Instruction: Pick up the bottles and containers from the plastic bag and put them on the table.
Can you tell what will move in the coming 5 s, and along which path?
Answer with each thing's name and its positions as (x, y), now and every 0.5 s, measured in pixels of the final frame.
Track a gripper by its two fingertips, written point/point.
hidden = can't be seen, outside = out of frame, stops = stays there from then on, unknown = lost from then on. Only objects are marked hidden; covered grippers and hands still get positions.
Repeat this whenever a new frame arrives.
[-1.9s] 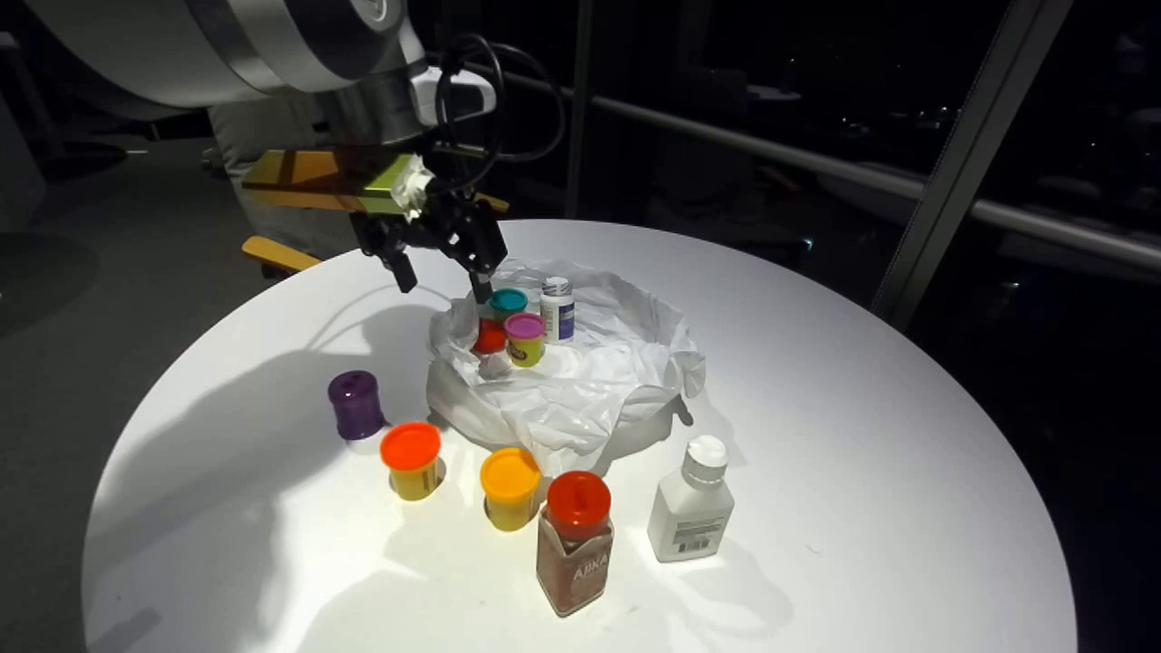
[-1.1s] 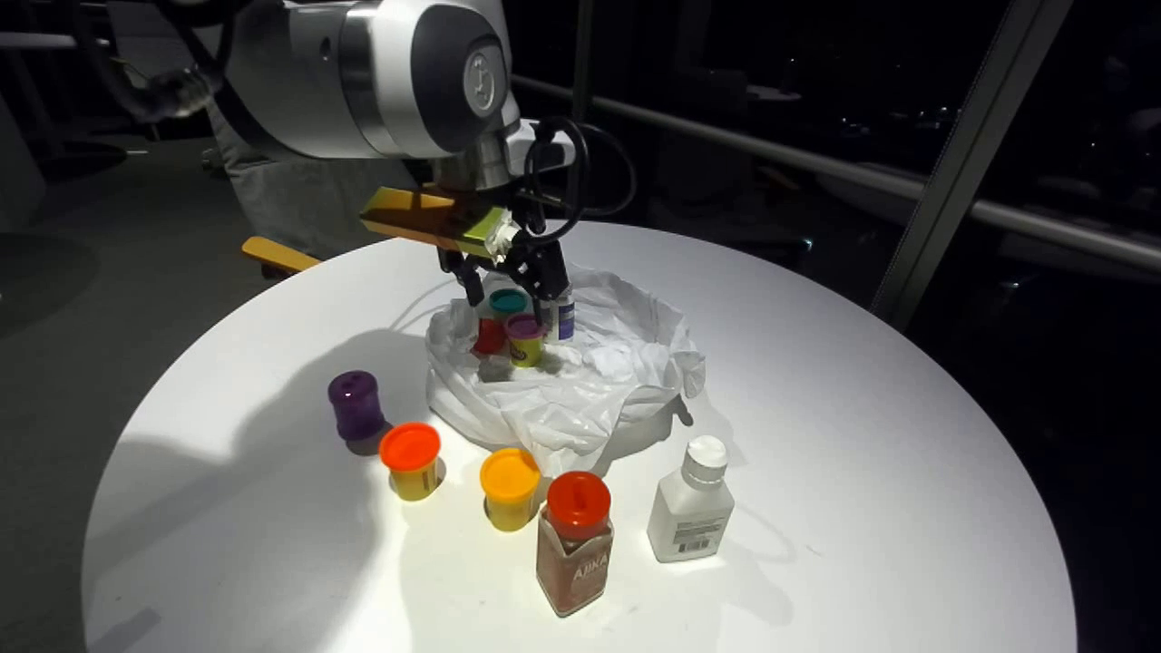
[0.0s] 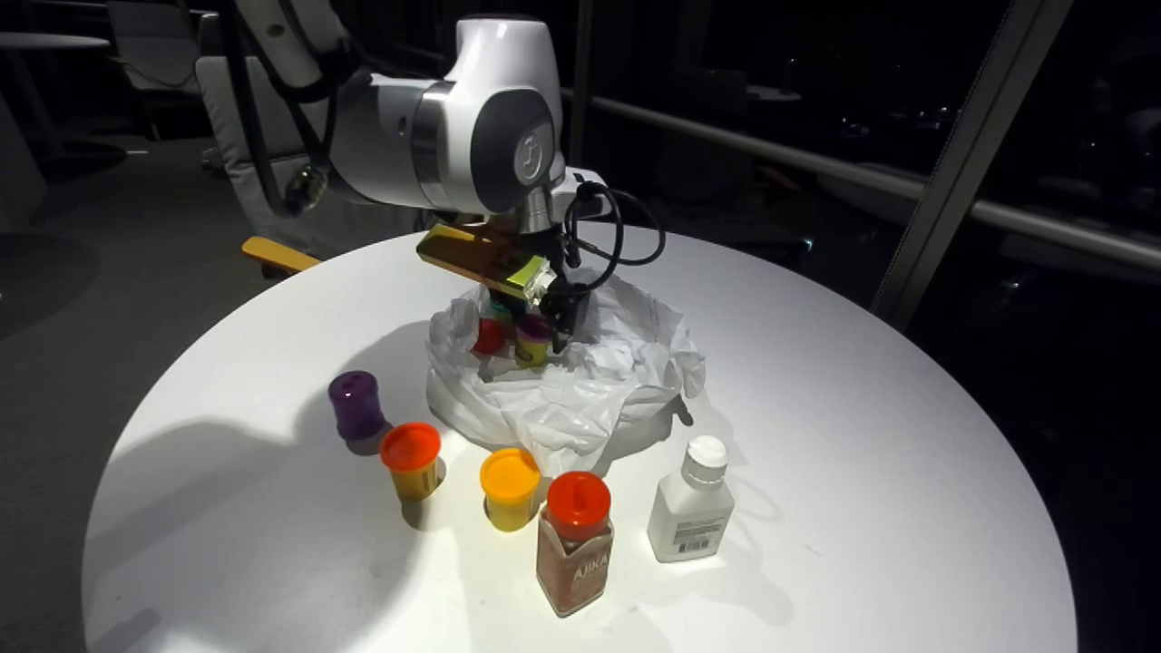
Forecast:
yellow tub with pink lid: (532, 341) (541, 324) (461, 290) (358, 351) (343, 360) stops
gripper: (560, 349)/(523, 334) (569, 325)/(540, 314) (488, 293)/(458, 284) (385, 356)/(350, 351) (365, 358)/(330, 355) (385, 347)/(328, 344) (422, 297)/(357, 294) (437, 296)/(373, 295) (438, 299)/(374, 298) (484, 272)/(422, 274) (537, 285)/(482, 284)

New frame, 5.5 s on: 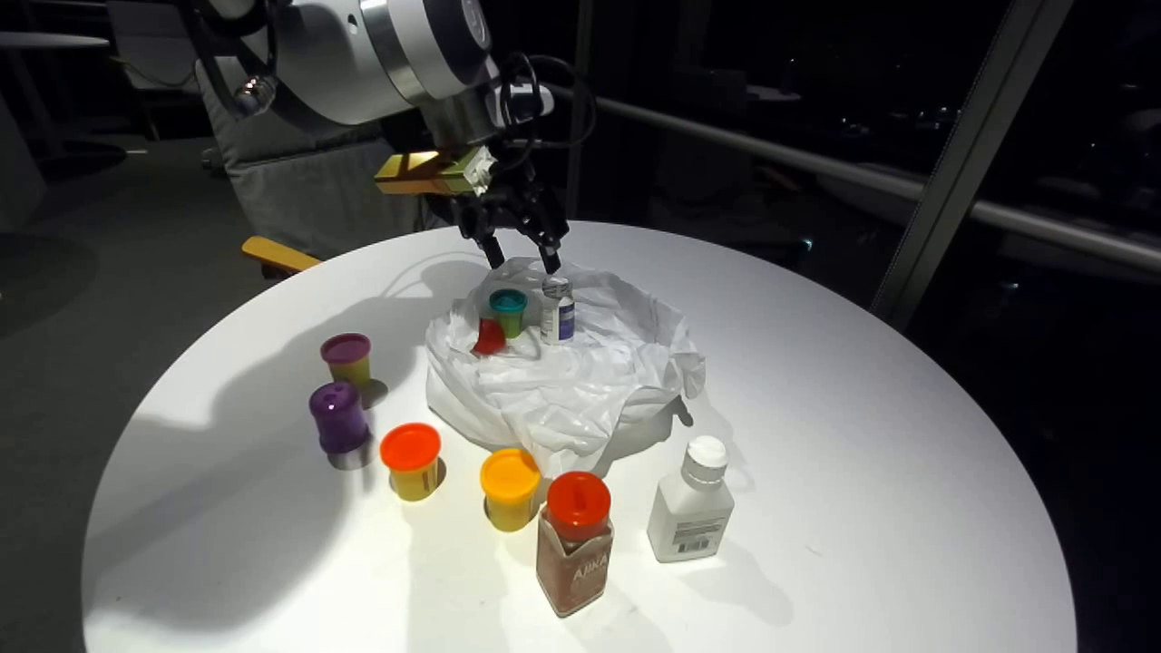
white pill bottle with purple label: (557, 310) (557, 310) (557, 310) (557, 310) (558, 309) (515, 267) (455, 225) (403, 276) (401, 303) (375, 298) (375, 298)
green tub with teal lid: (508, 312) (508, 312) (508, 312) (508, 312) (508, 312) (516, 312) (528, 313) (541, 319) stops
gripper: (553, 269)/(501, 266) (562, 273)/(513, 266) (575, 289)/(528, 278) (573, 299)/(540, 289) (570, 298)/(548, 293) (531, 262)/(511, 259) (446, 198)/(428, 199) (403, 266)/(384, 263) (400, 291)/(381, 286) (378, 287)/(352, 280) (399, 245)/(356, 238)

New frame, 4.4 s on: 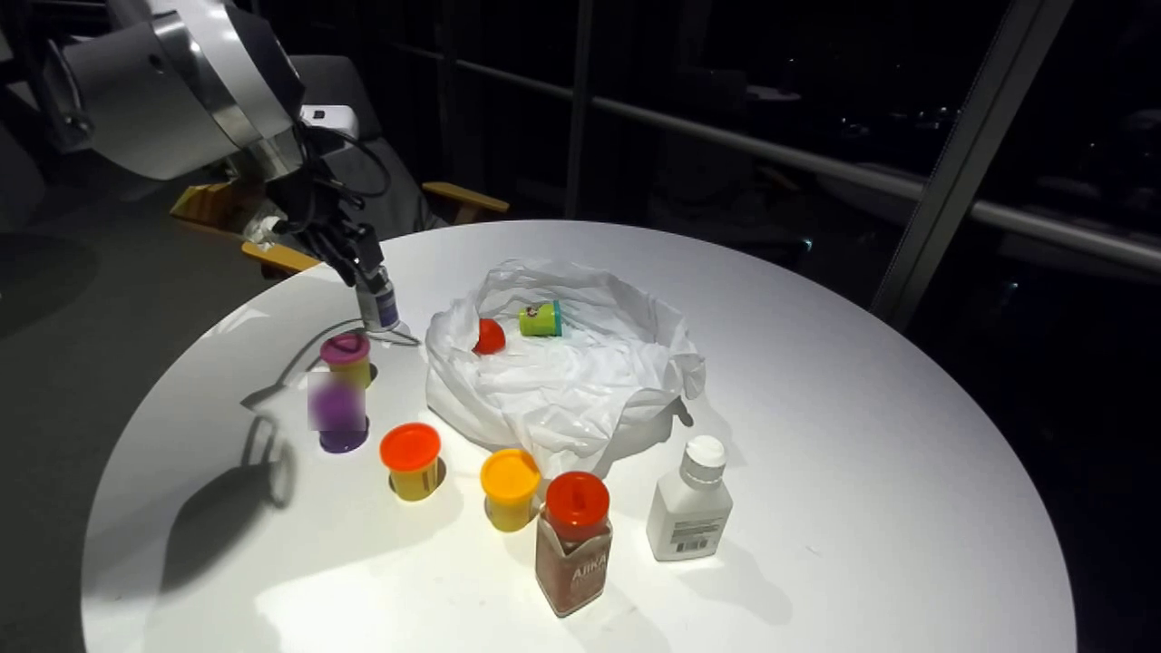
gripper: (377, 286)/(356, 281) (392, 256)/(350, 249) (446, 247)/(407, 236) (501, 296)/(471, 271) (524, 312)/(500, 283) (529, 321)/(507, 291) (538, 323)/(518, 292) (548, 327)/(532, 294) (549, 334)/(538, 307) (550, 336)/(544, 321) (548, 322)/(542, 309)

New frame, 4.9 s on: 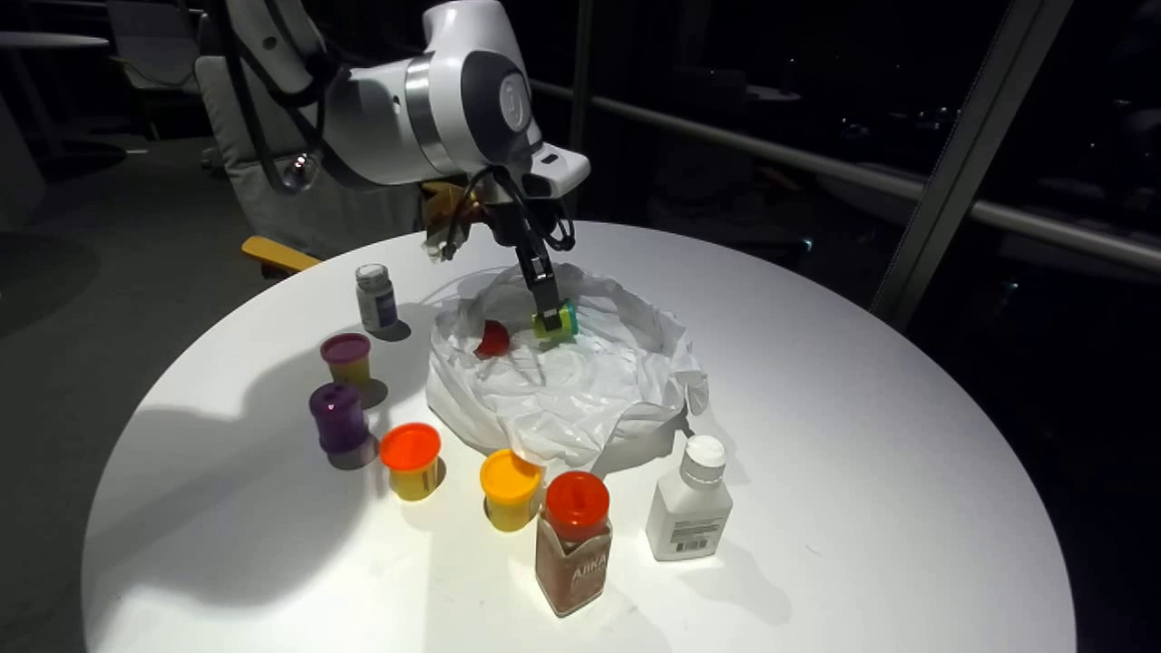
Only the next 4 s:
green tub with teal lid: (555, 323) (483, 290) (411, 257) (400, 287) (399, 308) (419, 318) stops
gripper: (554, 327)/(548, 313) (485, 280)/(477, 273) (406, 236)/(394, 234) (405, 290)/(390, 287) (394, 314)/(377, 310) (420, 288)/(389, 285) (398, 229)/(354, 239) (353, 104)/(288, 136) (326, 53)/(251, 91)

